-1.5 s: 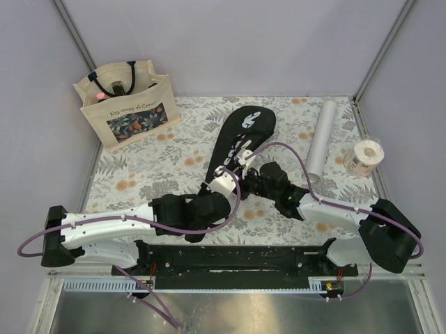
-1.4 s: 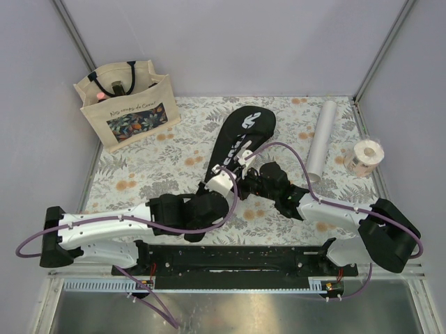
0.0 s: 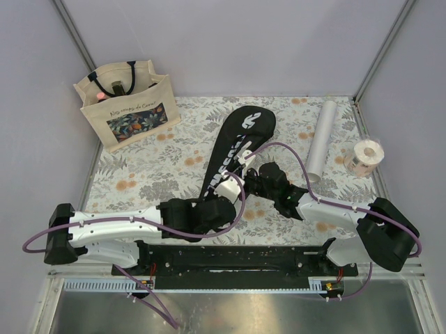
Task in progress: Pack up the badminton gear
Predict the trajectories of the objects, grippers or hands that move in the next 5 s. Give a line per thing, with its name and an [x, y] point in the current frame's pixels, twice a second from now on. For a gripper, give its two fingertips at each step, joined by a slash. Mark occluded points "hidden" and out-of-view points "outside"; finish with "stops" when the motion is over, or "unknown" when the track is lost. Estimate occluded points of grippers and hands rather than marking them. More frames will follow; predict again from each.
black Crossway racket bag: [231, 158] [231, 158] [231, 157] [230, 156] [229, 154] [231, 144] [230, 137] [230, 135] [231, 134] [234, 134] [239, 132]
robot's left gripper: [221, 201]/[226, 204] [216, 200]/[223, 204] [217, 201]/[217, 201] [207, 186]/[207, 186] [186, 194]/[198, 196] [181, 199]/[193, 207] [187, 194]/[198, 208] [188, 189]/[200, 204] [197, 194]/[200, 198] [201, 194]/[201, 194] [203, 194]/[203, 194]
robot's right gripper: [224, 185]/[224, 185] [224, 185]/[224, 185] [224, 185]/[224, 185] [224, 185]/[224, 185] [223, 182]/[223, 182] [230, 160]/[230, 160] [230, 150]/[230, 150] [229, 149]/[229, 149] [228, 149]/[228, 149] [221, 158]/[221, 158] [214, 191]/[214, 191]

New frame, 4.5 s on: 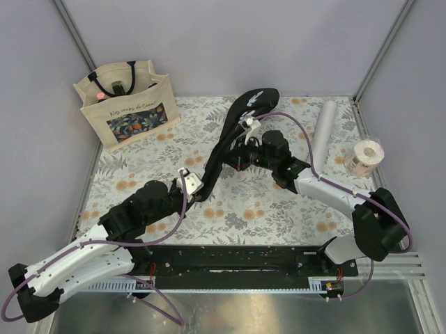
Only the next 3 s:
black Crossway racket bag: [234, 134] [239, 132] [246, 137] [252, 144] [252, 150] stops
robot's left gripper: [201, 194]/[201, 194] [203, 194]/[203, 194] [202, 197]/[202, 197] [213, 198]/[225, 211] [206, 172]/[227, 187] [174, 163]/[197, 175] [169, 170]/[191, 180]
robot's right gripper: [221, 159]/[221, 159] [214, 191]/[214, 191] [205, 206]/[205, 206] [237, 216]/[240, 215] [259, 203]/[281, 200] [294, 183]/[318, 182] [302, 185]/[325, 184]

